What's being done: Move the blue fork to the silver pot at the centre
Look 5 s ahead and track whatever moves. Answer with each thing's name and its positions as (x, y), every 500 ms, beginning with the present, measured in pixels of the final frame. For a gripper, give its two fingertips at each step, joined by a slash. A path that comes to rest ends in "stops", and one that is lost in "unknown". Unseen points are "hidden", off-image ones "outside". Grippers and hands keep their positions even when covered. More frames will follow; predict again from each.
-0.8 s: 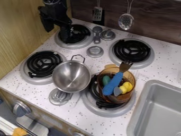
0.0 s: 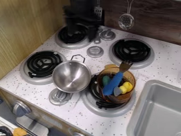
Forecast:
blue-handled fork: (117, 79) (117, 79) (117, 79) (117, 79) (116, 79) (115, 79) (114, 79) (113, 80) (115, 72) (112, 63) (93, 59)
yellow toy with grey tip: (123, 89) (123, 89) (123, 89) (123, 89) (122, 89) (121, 89) (121, 89) (119, 90) (118, 89) (117, 88) (117, 88)
black robot gripper: (71, 34)/(91, 41) (80, 46)/(102, 53) (90, 58)/(113, 65) (99, 69)/(124, 77) (102, 75)/(126, 83) (103, 80)/(126, 86) (104, 81)/(125, 87) (106, 82)/(120, 86) (108, 76)/(121, 79) (105, 67)/(118, 69) (86, 62)/(98, 65)

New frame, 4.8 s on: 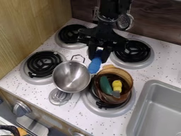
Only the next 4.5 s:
blue-handled fork: (98, 57) (85, 62) (73, 68) (70, 74) (67, 80) (66, 84) stops
black robot gripper: (91, 60)/(103, 63) (79, 65)/(91, 67) (67, 71)/(79, 72) (64, 77)/(76, 78) (61, 83)/(73, 84) (59, 87)/(73, 87) (56, 80)/(76, 81) (54, 68)/(77, 70) (55, 56)/(75, 61) (56, 47)/(74, 54)

